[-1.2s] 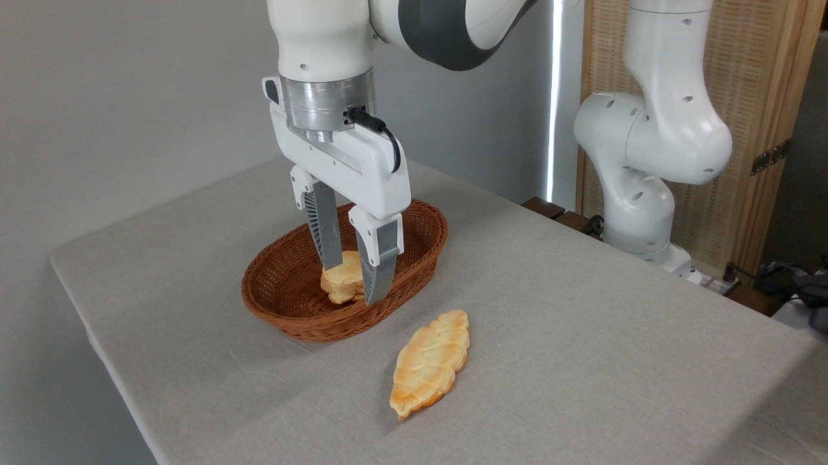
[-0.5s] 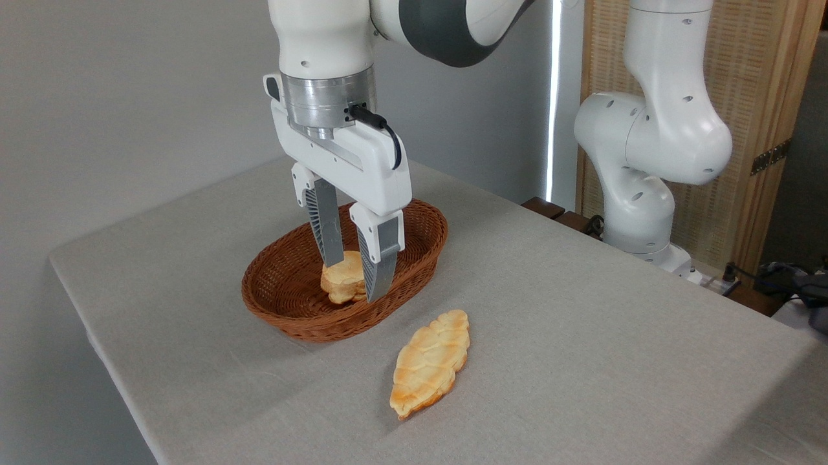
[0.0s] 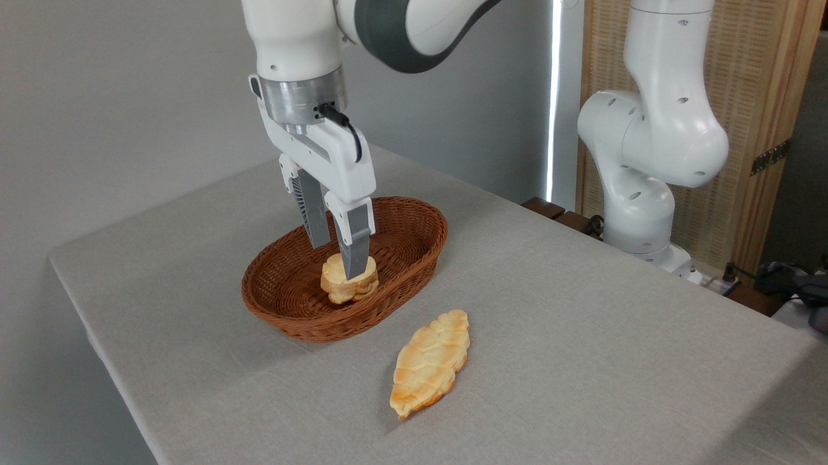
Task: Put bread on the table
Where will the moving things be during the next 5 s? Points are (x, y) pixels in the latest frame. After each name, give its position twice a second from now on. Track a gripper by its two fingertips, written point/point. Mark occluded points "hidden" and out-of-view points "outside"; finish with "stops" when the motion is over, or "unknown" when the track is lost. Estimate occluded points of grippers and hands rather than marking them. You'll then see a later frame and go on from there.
small round bread roll: (349, 276) (349, 276) (349, 276) (349, 276) (346, 270) (336, 254) (384, 256) (426, 274) (468, 292) (495, 283) (508, 274)
robot gripper: (318, 247)/(353, 278) (323, 253)/(351, 283) (329, 258)/(351, 287) (336, 262)/(355, 287) (337, 257)/(353, 279) (329, 240)/(342, 260) (369, 240)/(392, 261) (401, 256)/(430, 280) (433, 271)/(467, 300) (415, 274)/(451, 307) (396, 274)/(433, 309)

